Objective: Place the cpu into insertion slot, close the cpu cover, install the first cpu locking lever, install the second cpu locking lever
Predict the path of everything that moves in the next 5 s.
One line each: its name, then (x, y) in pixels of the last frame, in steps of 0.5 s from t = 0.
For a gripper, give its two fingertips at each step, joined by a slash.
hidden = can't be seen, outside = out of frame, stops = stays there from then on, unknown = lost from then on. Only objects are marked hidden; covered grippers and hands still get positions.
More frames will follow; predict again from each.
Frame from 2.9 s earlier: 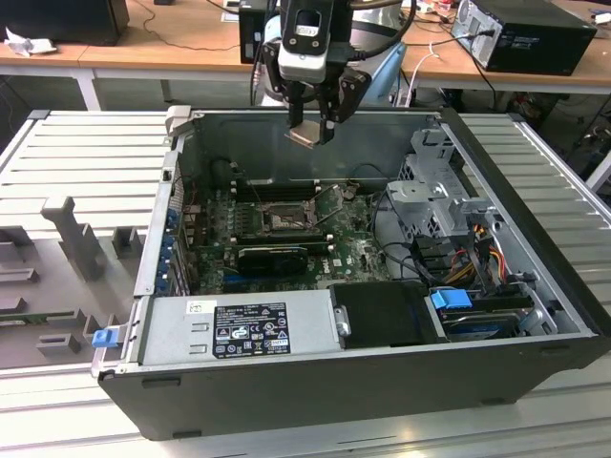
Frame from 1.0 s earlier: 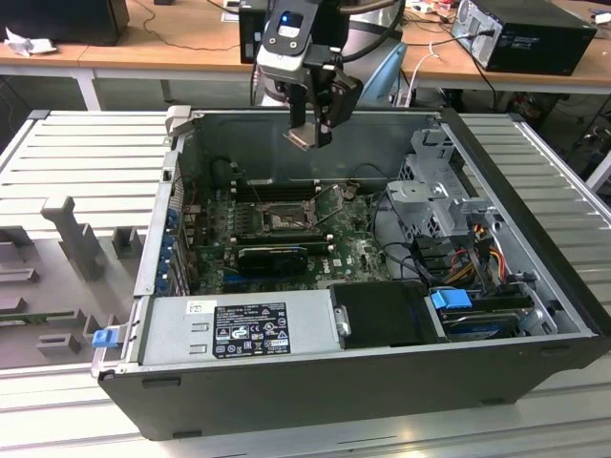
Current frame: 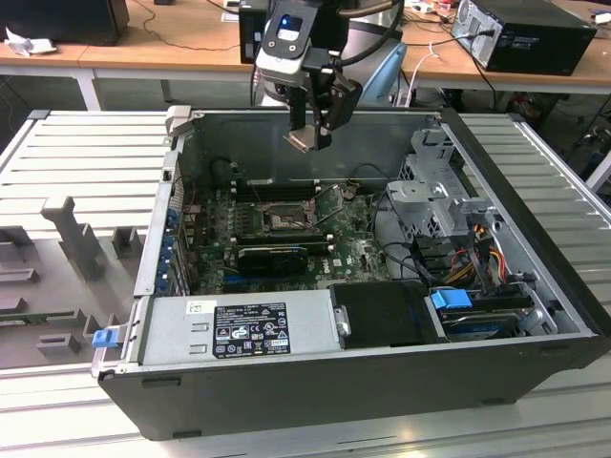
silver CPU chip: (307, 138) (308, 139) (308, 139) (309, 141) (309, 143) (309, 147) (309, 151) (306, 154) (303, 157) stops
gripper: (321, 150)/(300, 134) (321, 151)/(301, 134) (320, 152)/(303, 135) (320, 154)/(305, 135) (319, 155)/(307, 136) (317, 162)/(307, 142) (315, 166)/(306, 147) (308, 168)/(301, 149) (307, 172)/(302, 152) stops

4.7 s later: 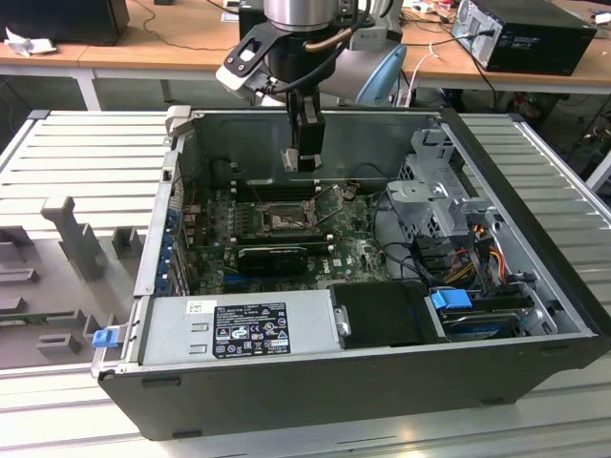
silver CPU chip: (302, 159) (301, 161) (301, 162) (301, 165) (301, 169) (301, 175) (300, 179) (299, 182) (298, 185) (297, 188) (296, 191)
gripper: (306, 174)/(301, 154) (306, 175)/(300, 155) (305, 176)/(300, 156) (306, 179)/(301, 159) (304, 186)/(301, 166) (303, 191)/(301, 171) (303, 194)/(300, 174) (302, 198)/(299, 178) (300, 205)/(297, 185) stops

